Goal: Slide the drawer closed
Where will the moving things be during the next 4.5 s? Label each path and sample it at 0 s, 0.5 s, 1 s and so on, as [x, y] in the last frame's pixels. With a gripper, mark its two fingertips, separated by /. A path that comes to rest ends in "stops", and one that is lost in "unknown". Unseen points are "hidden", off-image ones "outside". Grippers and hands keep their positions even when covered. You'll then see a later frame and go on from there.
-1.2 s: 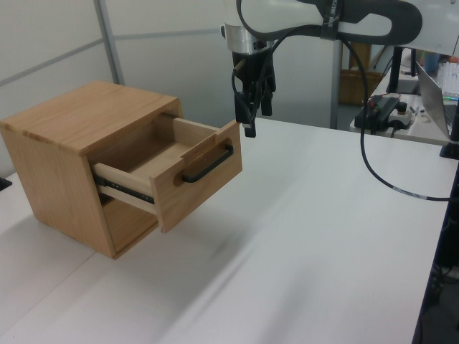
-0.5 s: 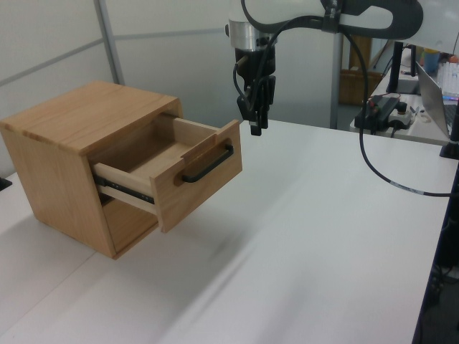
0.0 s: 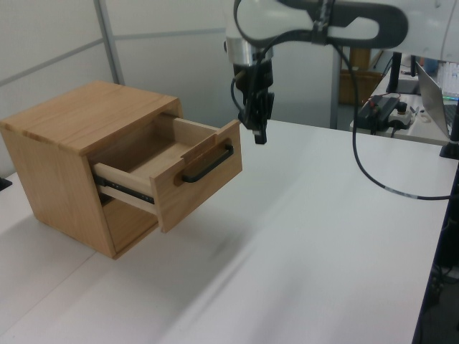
wooden drawer with black handle: [169, 163] [169, 163] [163, 161] [146, 155] [128, 149] [119, 145] [115, 144] stops
gripper: [261, 142]/[261, 142] [257, 162]/[257, 162] [227, 166]/[226, 166] [200, 166]/[200, 166] [174, 165]/[174, 165] [162, 164]/[162, 164] [155, 164]/[155, 164] [154, 167]/[154, 168] [152, 157]/[152, 157] [173, 139]/[173, 140]

